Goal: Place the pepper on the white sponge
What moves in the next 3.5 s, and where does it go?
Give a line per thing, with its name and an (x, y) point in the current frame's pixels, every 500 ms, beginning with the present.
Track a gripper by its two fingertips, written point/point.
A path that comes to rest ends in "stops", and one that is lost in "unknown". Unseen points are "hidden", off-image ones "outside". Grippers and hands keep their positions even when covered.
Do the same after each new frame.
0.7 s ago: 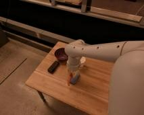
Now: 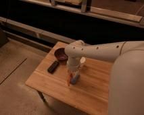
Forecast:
red chili pepper: (70, 79) (70, 79) (70, 79) (71, 79) (71, 79) (71, 79) (70, 79) (72, 81)
robot's right gripper: (72, 76)/(73, 76) (73, 76)/(73, 76) (73, 75)/(74, 76) (73, 75)/(74, 75) (72, 75)/(75, 76) (68, 73)/(79, 78) stops

